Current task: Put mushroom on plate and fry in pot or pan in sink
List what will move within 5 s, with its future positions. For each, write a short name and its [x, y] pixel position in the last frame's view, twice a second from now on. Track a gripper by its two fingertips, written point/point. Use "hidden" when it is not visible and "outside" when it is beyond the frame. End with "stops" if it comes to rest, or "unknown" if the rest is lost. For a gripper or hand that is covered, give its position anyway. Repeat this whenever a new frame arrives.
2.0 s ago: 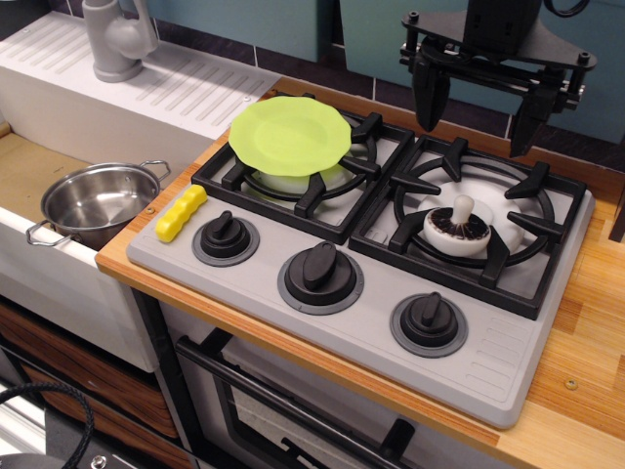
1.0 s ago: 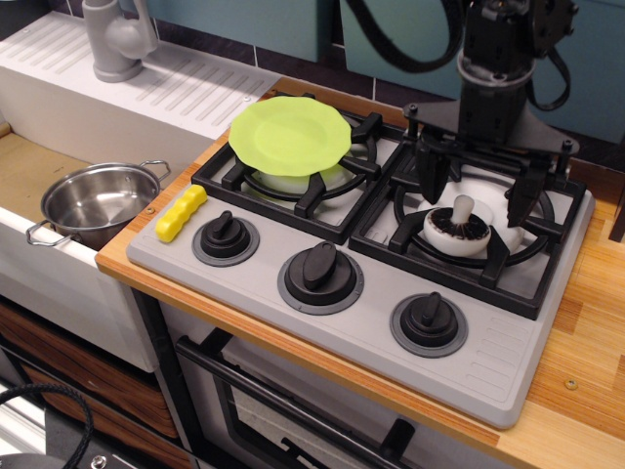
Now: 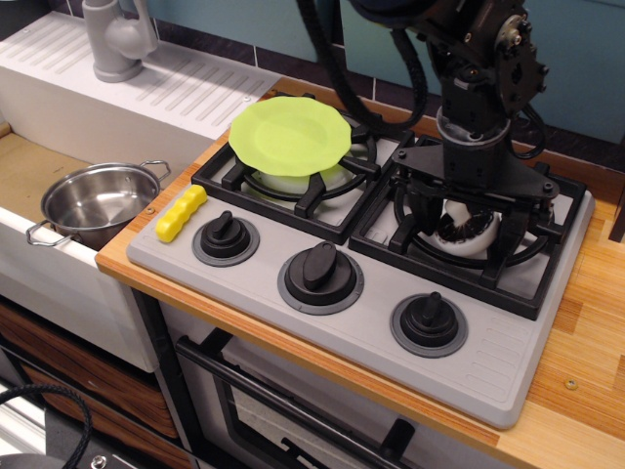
white toy mushroom: [463, 228] [455, 228] [446, 210] [391, 139] [335, 99] [320, 107] [315, 127] [310, 146] stops
black robot gripper: [426, 234]/[506, 256] [417, 236]/[494, 255] [407, 223]/[482, 241] [361, 143]/[423, 164] [311, 104]/[359, 126] [296, 107]/[343, 133] [286, 120]/[334, 148] [276, 133]/[325, 164] [262, 128]/[315, 157] [259, 104]/[315, 133] [263, 90]/[318, 121]

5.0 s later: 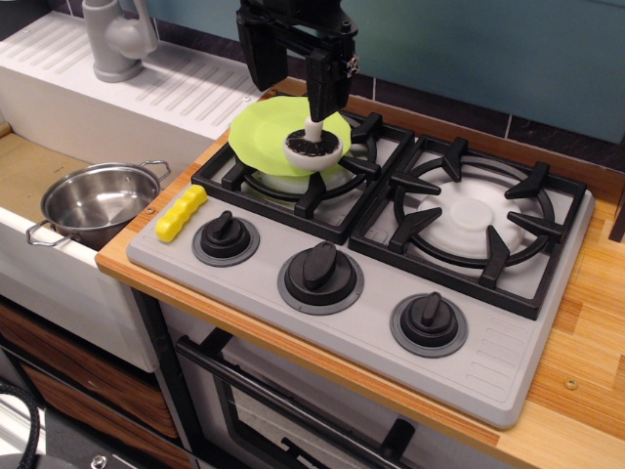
yellow crinkle fry: [181, 213] [181, 213] [181, 213] [181, 213] [181, 213] [181, 213] [181, 213] [177, 212] [171, 211] [121, 142] [103, 137]
black robot gripper: [263, 90]/[318, 121] [238, 76]/[296, 115] [196, 81]/[255, 119] [151, 119]/[212, 150] [123, 169]/[183, 194] [117, 200]/[178, 223] [135, 207]/[193, 228] [152, 208]/[189, 223] [161, 212]/[183, 221] [114, 143]/[134, 152] [97, 138]/[114, 148]

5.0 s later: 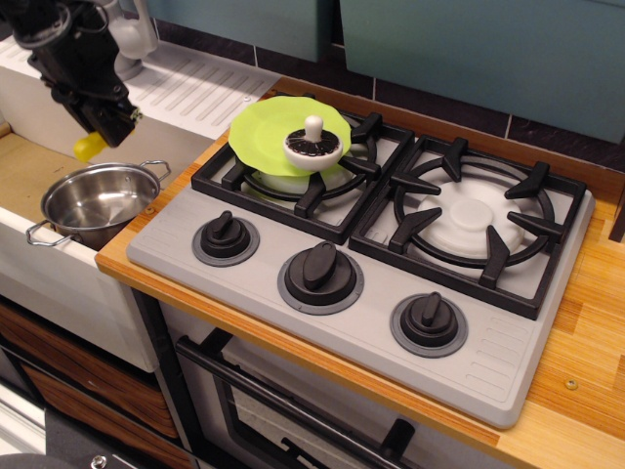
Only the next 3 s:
yellow crinkle fry: [103, 137] [104, 168] [106, 199] stops
black robot gripper: [97, 138]/[114, 148] [96, 164]/[116, 174] [87, 182]/[119, 196] [57, 130]/[103, 152] [9, 46]/[61, 73] [3, 36]/[57, 64] [2, 34]/[57, 63]

